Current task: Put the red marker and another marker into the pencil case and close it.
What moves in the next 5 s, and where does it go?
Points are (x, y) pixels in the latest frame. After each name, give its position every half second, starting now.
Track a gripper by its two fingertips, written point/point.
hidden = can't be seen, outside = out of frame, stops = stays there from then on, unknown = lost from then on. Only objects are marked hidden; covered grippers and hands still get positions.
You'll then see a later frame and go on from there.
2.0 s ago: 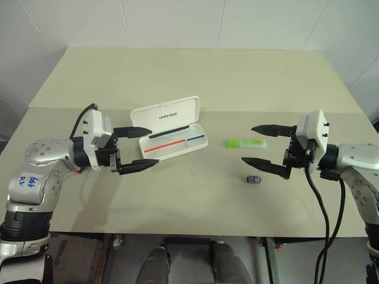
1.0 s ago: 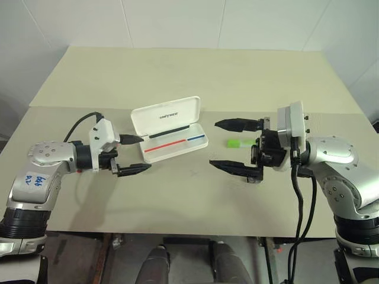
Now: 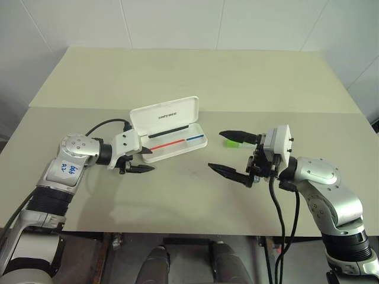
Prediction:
white pencil case: (169, 129) (168, 128) (176, 134) (184, 149) (185, 161) stops
left gripper: (153, 153)/(155, 169) (158, 156)/(159, 164) (160, 162)/(162, 166) (160, 175)/(161, 179) (161, 186)/(162, 191) (168, 184)/(164, 203) (165, 174)/(158, 204) (133, 151)/(136, 182) (78, 148)/(94, 173) (71, 151)/(90, 169) (78, 155)/(97, 170)
right gripper: (219, 133)/(208, 164) (220, 128)/(207, 159) (220, 127)/(207, 157) (240, 138)/(229, 168) (240, 144)/(230, 174) (237, 143)/(226, 173) (232, 142)/(222, 173) (229, 135)/(220, 166) (221, 133)/(214, 164) (220, 134)/(213, 166) (224, 134)/(213, 164)

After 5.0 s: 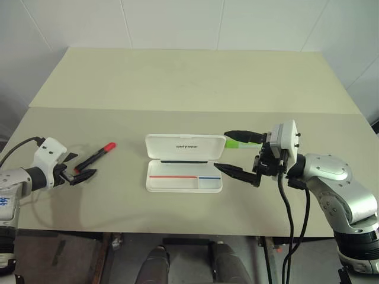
black marker with red cap: (95, 157) (99, 156) (104, 154) (115, 132) (139, 116) (172, 153) (179, 168) (181, 166) stops
left gripper: (78, 155)/(97, 170) (89, 159)/(102, 168) (98, 160)/(104, 164) (109, 140)/(114, 144) (129, 122)/(135, 130) (160, 151)/(161, 161) (169, 164)/(169, 173) (179, 159)/(178, 180) (177, 148)/(177, 179) (174, 128)/(174, 164) (178, 106)/(185, 141)
right gripper: (224, 134)/(213, 164) (224, 131)/(213, 162) (224, 131)/(214, 161) (226, 133)/(214, 163) (234, 139)/(222, 168) (246, 142)/(233, 169) (248, 139)/(233, 166) (246, 137)/(231, 165) (248, 140)/(234, 167) (252, 133)/(245, 160) (245, 121)/(243, 146)

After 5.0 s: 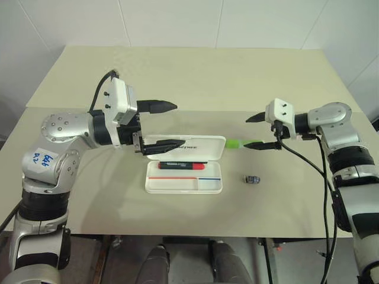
white pencil case: (185, 163) (178, 164) (175, 164) (175, 164) (175, 164) (175, 164) (175, 164) (177, 164) stops
black marker with red cap: (182, 166) (176, 166) (173, 166) (173, 166) (173, 166) (173, 166) (173, 166) (175, 165) stops
green highlighter: (244, 143) (237, 141) (233, 140) (234, 142) (233, 145) (261, 138) (261, 157) (221, 166) (182, 175) (164, 182) (165, 180)
small eraser in dark blue sleeve: (252, 179) (245, 177) (242, 175) (242, 175) (242, 175) (242, 175) (242, 175) hidden hidden hidden hidden
left gripper: (178, 106)/(185, 141) (174, 107)/(181, 142) (176, 107)/(183, 142) (178, 109)/(185, 144) (181, 109)/(188, 144) (187, 115)/(192, 151) (183, 123)/(186, 158) (166, 128)/(169, 162) (149, 133)/(153, 167) (147, 134)/(151, 168) (151, 134)/(154, 168)
right gripper: (245, 121)/(243, 146) (250, 135)/(249, 158) (243, 129)/(240, 151) (238, 138)/(237, 150) (237, 140)/(237, 150) (266, 134)/(265, 144) (265, 152)/(265, 164) (226, 161)/(226, 174) (188, 171)/(187, 183) (171, 177)/(170, 189) (170, 174)/(170, 186)

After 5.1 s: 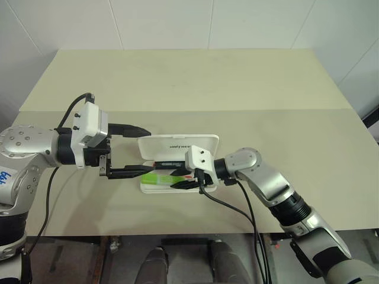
black marker with red cap: (176, 165) (176, 167) (176, 172) stops
small eraser in dark blue sleeve: hidden hidden hidden (247, 177) (247, 177) (247, 177) (247, 177) (246, 175) (244, 173) (220, 166) (205, 180)
left gripper: (152, 134)/(155, 168) (152, 133)/(155, 167) (155, 131)/(158, 166) (158, 131)/(162, 166) (165, 137)/(167, 171) (173, 148)/(172, 182) (174, 147)/(174, 180) (174, 145)/(175, 179) (175, 145)/(175, 179) (175, 147)/(175, 180) (176, 149)/(175, 183)
right gripper: (170, 174)/(170, 186) (169, 178)/(170, 190) (169, 171)/(171, 191) (187, 169)/(189, 190) (222, 170)/(224, 193) (243, 154)/(244, 180) (246, 162)/(246, 187) (245, 169)/(243, 179) (242, 171)/(240, 177) (218, 162)/(217, 170) (204, 177)/(203, 185)

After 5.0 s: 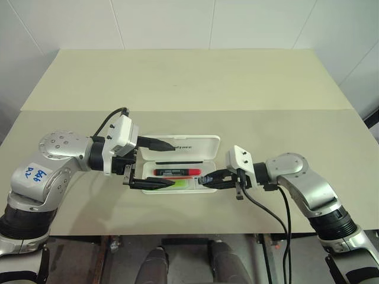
white pencil case: (179, 164) (179, 164) (179, 164) (179, 164) (179, 164) (179, 164) (179, 164) (181, 164) (184, 164) (184, 166) (184, 175)
left gripper: (176, 149)/(175, 183) (176, 149)/(176, 183) (177, 149)/(177, 183) (175, 147)/(175, 181) (169, 142)/(170, 176) (159, 140)/(161, 166) (146, 134)/(147, 144) (139, 126)/(139, 129) (148, 129)/(148, 132) (155, 133)/(155, 136) (165, 149)/(165, 151)
right gripper: (204, 177)/(203, 185) (204, 180)/(203, 188) (200, 173)/(200, 193) (206, 168)/(207, 190) (230, 160)/(231, 170) (240, 143)/(240, 146) (233, 144)/(233, 147) (230, 147)/(230, 152) (232, 141)/(229, 155) (234, 134)/(227, 164) (235, 133)/(227, 164)

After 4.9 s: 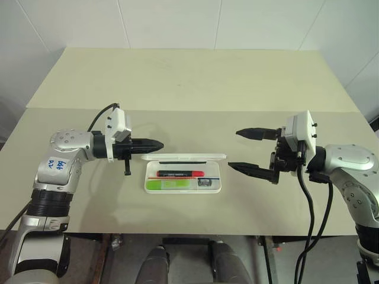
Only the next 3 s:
left gripper: (164, 144)/(163, 147) (166, 157)/(166, 160) (168, 168)/(167, 170) (169, 178)/(168, 180) (165, 180)/(164, 183) (160, 158)/(162, 171) (155, 130)/(161, 157)
right gripper: (236, 133)/(228, 164) (234, 133)/(226, 164) (233, 133)/(225, 164) (230, 134)/(220, 164) (230, 134)/(219, 163) (231, 132)/(220, 161) (232, 131)/(222, 160)

